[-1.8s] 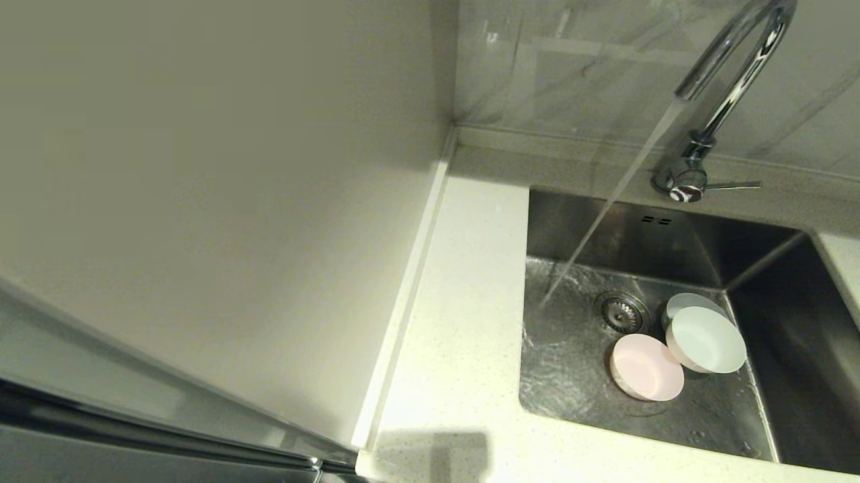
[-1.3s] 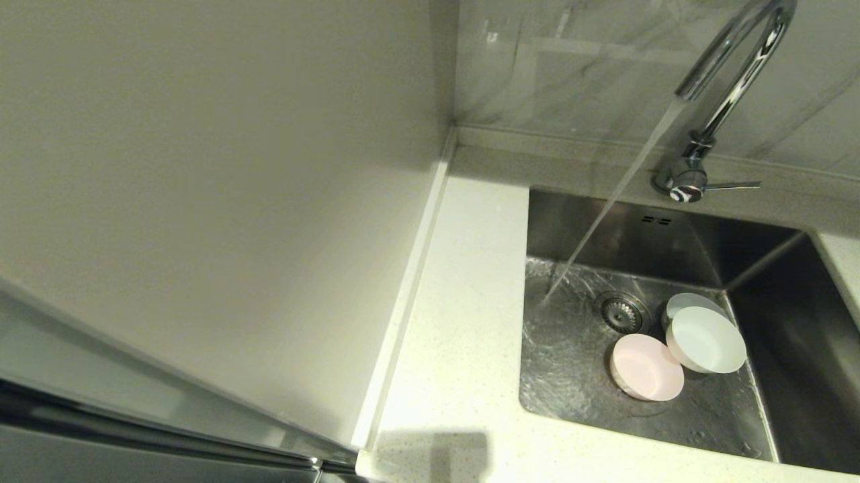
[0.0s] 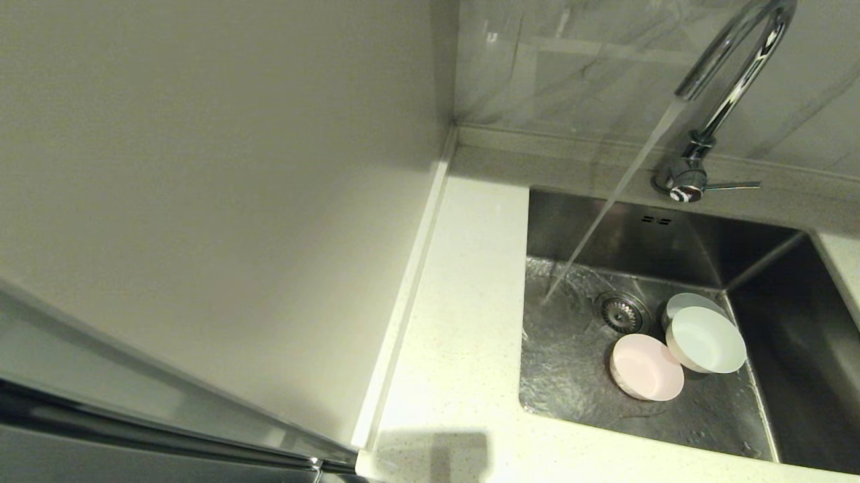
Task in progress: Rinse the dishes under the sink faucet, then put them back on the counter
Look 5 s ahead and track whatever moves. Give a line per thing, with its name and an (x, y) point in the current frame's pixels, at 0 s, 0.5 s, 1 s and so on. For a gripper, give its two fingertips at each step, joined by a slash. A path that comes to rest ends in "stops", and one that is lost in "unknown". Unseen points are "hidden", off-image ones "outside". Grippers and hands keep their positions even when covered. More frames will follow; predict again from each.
robot's right gripper: outside outside outside outside outside outside outside outside outside (799, 208)/(799, 210) (765, 216)/(766, 217)

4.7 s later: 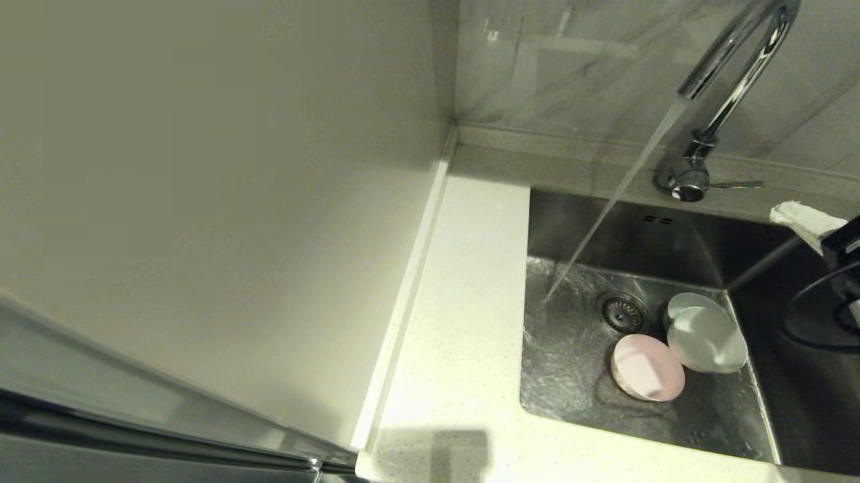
robot's right gripper: (777, 214)/(778, 215) (755, 218)/(755, 220) (738, 206)/(738, 207) (722, 202)/(722, 203) (714, 195)/(714, 196) (725, 186)/(725, 187) (734, 192)/(734, 193) (748, 213)/(749, 214) (821, 305)/(823, 305) (819, 365)/(820, 365) (801, 381)/(803, 381)

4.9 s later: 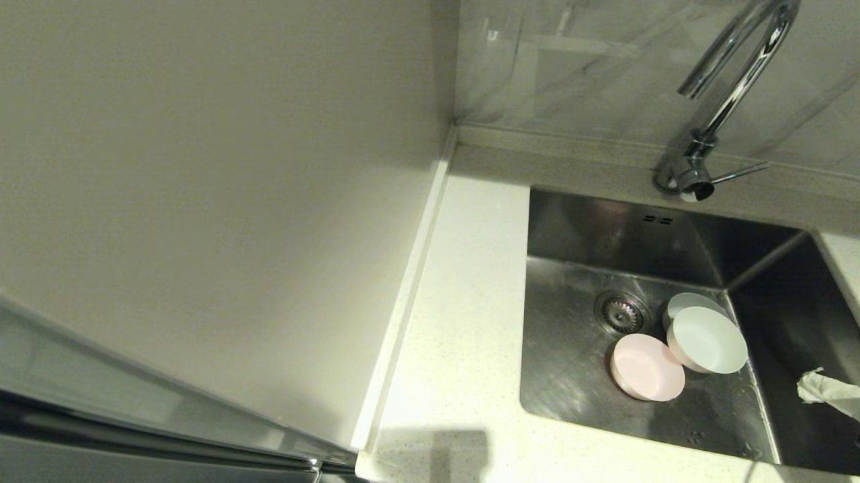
robot's right gripper: (804, 380)/(806, 380) (794, 386)/(795, 386) (792, 383)/(793, 383) (779, 376)/(780, 377) (743, 336)/(745, 336) (720, 314)/(721, 314) (697, 308)/(720, 308) (677, 310)/(720, 316) (697, 306)/(757, 312) (689, 312)/(753, 316) (667, 320)/(727, 319)

